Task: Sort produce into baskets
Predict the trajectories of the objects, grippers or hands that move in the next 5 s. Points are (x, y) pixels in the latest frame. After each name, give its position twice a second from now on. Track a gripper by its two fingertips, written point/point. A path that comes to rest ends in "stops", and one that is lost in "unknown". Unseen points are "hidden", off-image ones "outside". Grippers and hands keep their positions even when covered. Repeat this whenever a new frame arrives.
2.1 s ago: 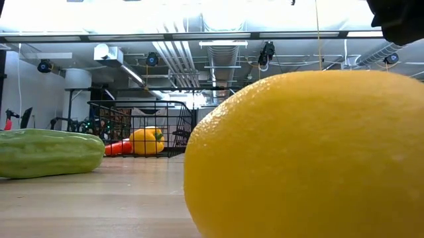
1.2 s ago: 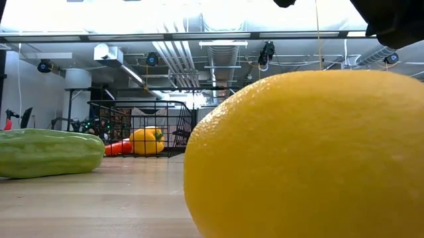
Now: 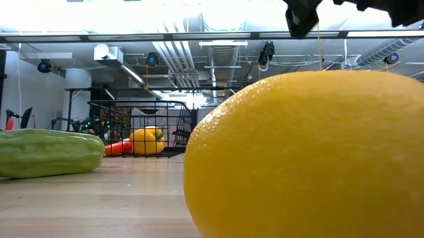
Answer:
red apple: hidden hidden hidden hidden hidden hidden hidden hidden (264, 62) (264, 75) hidden
robot's left gripper: outside outside outside outside outside outside outside outside outside (163, 9)/outside (164, 11)/outside
robot's right gripper: outside outside outside outside outside outside outside (258, 28)/(254, 18) (266, 64)/(267, 55) (269, 89)/(275, 80) (273, 103)/(281, 96)

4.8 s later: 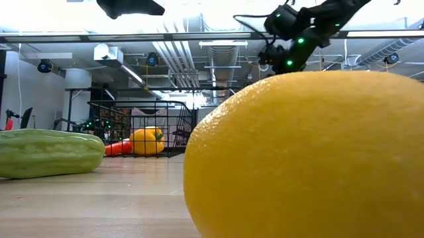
green cucumber: (44, 153) (44, 153) (44, 153) (44, 153) (44, 153) (44, 154) (44, 154) (44, 154) (94, 76) (159, 40) (169, 82)
robot's left gripper: (164, 11)/outside (163, 13)/outside (163, 13)/outside (162, 14)/outside (126, 69)/(122, 32) (38, 130)/(32, 125) (55, 127)/(46, 139) (54, 157)/(48, 171) (116, 86)/(116, 84) (163, 44)/(172, 43) (169, 85)/(178, 85)
robot's right gripper: (268, 94)/(276, 86) (275, 117)/(282, 109) (278, 122)/(286, 112) (278, 120)/(287, 110) (271, 85)/(281, 82) (259, 57)/(268, 57) (259, 61)/(268, 62) (259, 62)/(268, 63) (262, 59)/(269, 60) (266, 54)/(273, 57) (272, 67)/(280, 69)

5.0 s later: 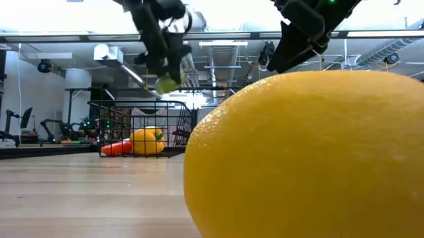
green cucumber: (169, 82) (168, 103) (172, 127) (175, 140) stops
robot's left gripper: (169, 85)/(178, 85) (170, 109)/(179, 109) (167, 111)/(180, 112) (173, 94)/(186, 96) (177, 41)/(188, 37) (164, 13)/outside (167, 12)/outside (168, 14)/(180, 2) (168, 14)/(180, 2) (169, 13)/(181, 1) (169, 12)/outside
robot's right gripper: (272, 67)/(280, 69) (272, 66)/(280, 68) (272, 66)/(280, 68) (275, 64)/(283, 69) (319, 52)/(321, 80) outside outside outside outside (339, 71)/(334, 78) (265, 60)/(269, 61)

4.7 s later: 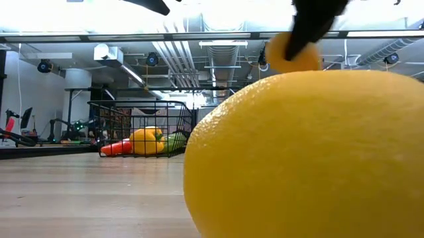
robot's left gripper: (169, 13)/(181, 0) (170, 12)/outside (169, 12)/outside (169, 13)/(182, 1) (169, 14)/(182, 1) (169, 14)/(182, 1) (169, 14)/(183, 1) (169, 15)/(183, 2) (169, 15)/(183, 2) (171, 22)/(185, 11) (185, 24)/(193, 8)
robot's right gripper: (288, 58)/(290, 62) (261, 64)/(266, 63) (267, 78)/(273, 75) (287, 86)/(293, 81) (282, 98)/(289, 93) (291, 113)/(298, 107) (290, 113)/(297, 107) (286, 112)/(295, 107) (283, 97)/(293, 95) (290, 67)/(299, 74) (351, 56)/(348, 73)

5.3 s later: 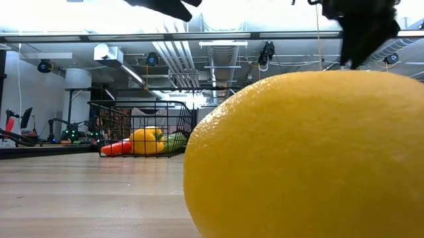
robot's left gripper: (190, 18)/(198, 4) (197, 9)/outside (197, 9)/outside (197, 10)/outside (197, 10)/outside (197, 10)/outside (197, 10)/outside (197, 10)/outside (197, 10)/outside (196, 12)/outside (195, 14)/(204, 1)
robot's right gripper: (341, 62)/(350, 65) (336, 66)/(340, 65) (339, 93)/(339, 93) (338, 110)/(338, 110) (343, 118)/(343, 118) (336, 117)/(336, 117) (338, 124)/(338, 124) (337, 133)/(337, 133) (331, 119)/(331, 119) (330, 132)/(330, 132) (326, 127)/(326, 128)

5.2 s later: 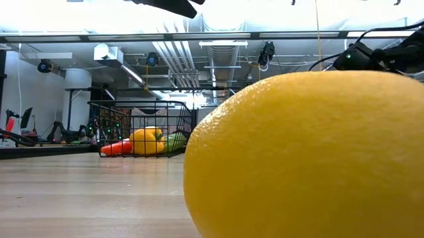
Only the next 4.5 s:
robot's right gripper: (326, 127)/(326, 127) (326, 130)/(326, 131) (328, 132)/(328, 132) (339, 140)/(339, 140) (355, 139)/(355, 139) (353, 125)/(353, 125) (346, 105)/(346, 105) (317, 75)/(317, 75) (320, 29)/(320, 29) outside

